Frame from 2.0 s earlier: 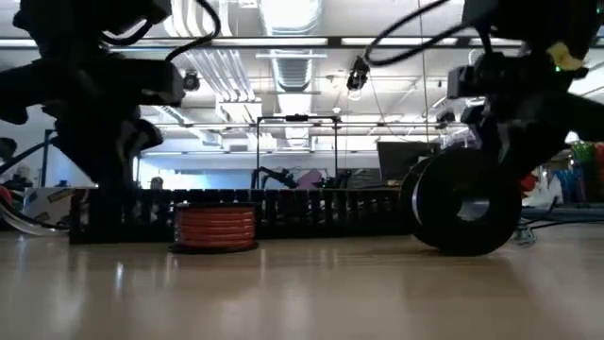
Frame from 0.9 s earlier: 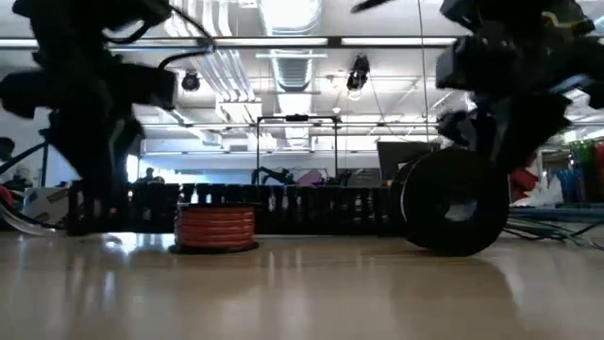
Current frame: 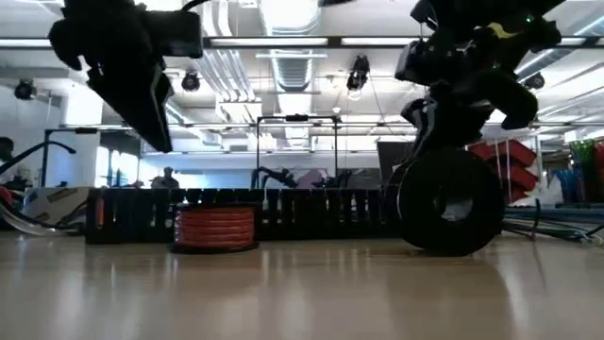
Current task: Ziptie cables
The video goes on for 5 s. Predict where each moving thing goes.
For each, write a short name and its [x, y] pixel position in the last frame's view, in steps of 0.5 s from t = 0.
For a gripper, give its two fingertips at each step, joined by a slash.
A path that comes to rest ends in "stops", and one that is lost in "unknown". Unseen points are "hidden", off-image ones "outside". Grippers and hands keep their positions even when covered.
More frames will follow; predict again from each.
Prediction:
black slotted cable duct: [291, 214] [291, 214] [268, 215] [250, 215] stops
left gripper: [166, 152]/[172, 150] [200, 181]/[207, 177] [193, 194]/[200, 188] [194, 193]/[201, 188] [237, 134]/[242, 128] [291, 62]/[299, 44] [296, 50]/[305, 36] [301, 39]/[311, 28] [305, 31]/[315, 23] [302, 39]/[312, 32] [299, 48]/[309, 41]
right gripper: [408, 181]/[402, 178] [455, 200]/[445, 196] [450, 204]/[440, 201] [446, 204]/[436, 200] [438, 169]/[429, 166] [402, 106]/[395, 102] [404, 142]/[392, 138] [406, 177]/[389, 173] [405, 206]/[385, 202] [392, 209]/[376, 205] [379, 212]/[367, 208]

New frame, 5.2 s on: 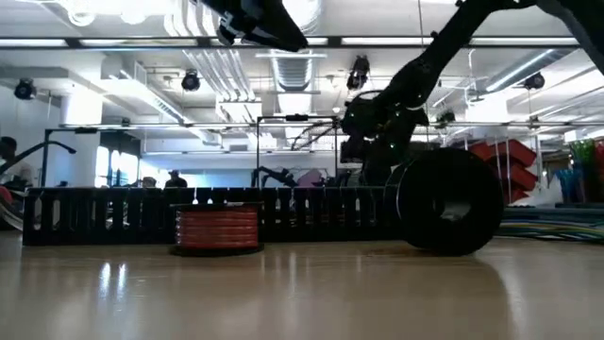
long black duct cover: hidden [351, 158] [324, 190] [295, 234] [293, 251] [293, 251] [293, 251] [293, 251] [293, 251] [359, 247] [392, 246]
left gripper: [298, 51]/[308, 44] [258, 82]/[268, 72] [228, 118]/[239, 108] [223, 144]/[234, 135] [232, 148]/[242, 136] [242, 142]/[252, 130] [246, 131]/[256, 119] [239, 110]/[242, 93] [204, 141]/[204, 121] [199, 145]/[199, 125] [205, 164]/[205, 145]
right gripper: [374, 213]/[363, 210] [350, 177]/[341, 172] [363, 154]/[354, 150] [396, 144]/[386, 141] [440, 121]/[432, 117] [465, 108]/[458, 103] [449, 130]/[443, 124] [358, 129]/[351, 120] [303, 207]/[275, 206] [375, 213]/[339, 211] [393, 195]/[355, 196]

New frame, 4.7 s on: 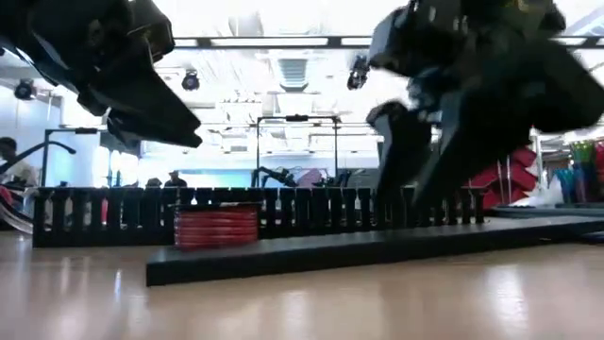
black slotted cable duct: [259, 216] [259, 216] [270, 213] [278, 213] stops
long black duct cover: [392, 246] [392, 246] [401, 239] [401, 239] [412, 245] [417, 249] [415, 249] [420, 248] [464, 184] [487, 145] [479, 149]
left gripper: [200, 144]/[200, 124] [208, 177]/[208, 159] [224, 185]/[230, 174] [233, 161]/[239, 145] [237, 152]/[243, 135] [236, 141]/[238, 124] [230, 122]/[230, 102] [230, 105]/[228, 83] [229, 83]/[227, 62] [241, 94]/[241, 75] [263, 127]/[268, 115]
right gripper: [415, 208]/[378, 203] [378, 186]/[340, 192] [349, 224]/[340, 213] [348, 219]/[336, 209] [377, 244]/[354, 226] [348, 267]/[315, 238] [284, 275]/[256, 245] [266, 277]/[242, 249] [335, 210]/[299, 206] [365, 172]/[332, 176] [340, 183]/[325, 175]

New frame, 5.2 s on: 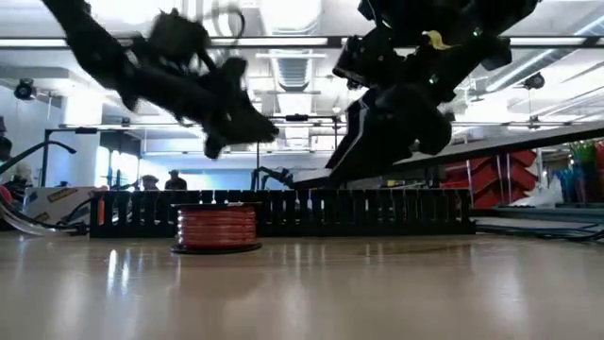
black slotted cable duct: [281, 212] [281, 212] [281, 212] [280, 212] [276, 212] [261, 207] [267, 206] [273, 206] [279, 208] [285, 211] [287, 212]
long black duct cover: [477, 151] [476, 164] [473, 184] [478, 169] [486, 177] [481, 178] [481, 179] [481, 180] [481, 184] [481, 189] [481, 190]
bundle of coloured cables: [343, 222] [343, 222] [343, 222] [343, 222] [340, 222] [332, 217] [336, 217] [339, 216] [342, 219] stops
left gripper: [272, 141]/[278, 131] [282, 188]/[312, 176] [282, 203]/[314, 192] [275, 210]/[301, 199] [260, 212]/[285, 203] [228, 208]/[255, 201] [240, 206]/[266, 200] [251, 205]/[276, 199] [274, 203]/[295, 197] [301, 201]/[317, 195] [300, 194]/[310, 189]
right gripper: [330, 187]/[323, 175] [322, 183]/[314, 176] [319, 192]/[311, 185] [331, 188]/[323, 177] [343, 192]/[331, 185] [342, 183]/[330, 178] [345, 184]/[335, 178] [349, 185]/[339, 179] [354, 190]/[342, 185] [358, 195]/[345, 191] [363, 196]/[350, 193]

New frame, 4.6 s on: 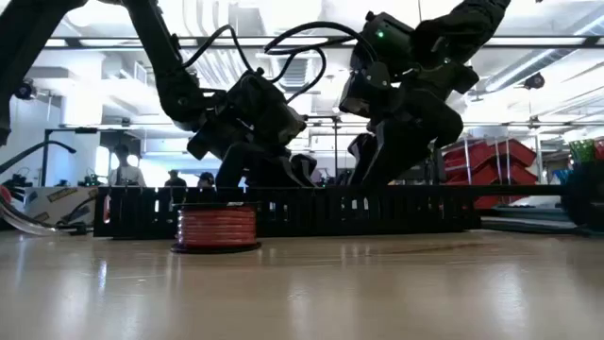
left gripper: [307, 200]/[321, 195] [298, 193]/[307, 187] [277, 183]/[282, 178] [248, 174]/[253, 170] [245, 168]/[250, 163] [255, 154]/[259, 149] [262, 141]/[267, 135] [259, 144]/[263, 137] [256, 147]/[259, 139] stops
right gripper: [359, 196]/[345, 193] [365, 196]/[351, 193] [356, 196]/[342, 192] [341, 182]/[326, 180] [413, 145]/[400, 137] [543, 135]/[535, 113] [602, 170]/[596, 152] [602, 206]/[593, 189] outside outside outside

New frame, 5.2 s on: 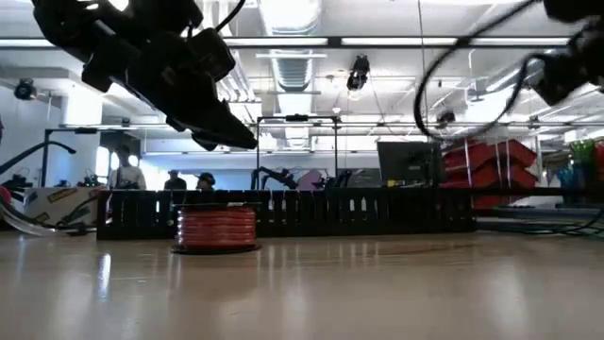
black slotted cable duct: [286, 212] [286, 212] [286, 212] [282, 212] [281, 212] [287, 212] [296, 212] [298, 212] [307, 212] stops
long black duct cover: [481, 191] [481, 191] [481, 191] [478, 191] [476, 191] [476, 191] [482, 191] [483, 191] [491, 190] stops
bundle of coloured cables: [345, 222] [345, 222] [345, 222] [343, 222] [342, 222] [344, 221] [350, 221] [351, 221] [356, 221] stops
left gripper: [254, 149]/[258, 142] [268, 134]/[264, 118] [256, 182]/[260, 174] [231, 197]/[240, 192] [228, 192]/[238, 188] [264, 173]/[270, 167] [297, 195]/[304, 189] [292, 208]/[300, 202] [278, 212]/[291, 205] [270, 213]/[287, 206] [270, 213]/[287, 206]
right gripper: outside [428, 123]/[417, 126] [348, 167]/[337, 163] [326, 175]/[318, 170] [322, 176]/[316, 171] [323, 178]/[318, 173] [325, 184]/[320, 179] [327, 184]/[321, 180] [342, 191]/[332, 186] [351, 196]/[339, 192] [347, 196]/[336, 192]

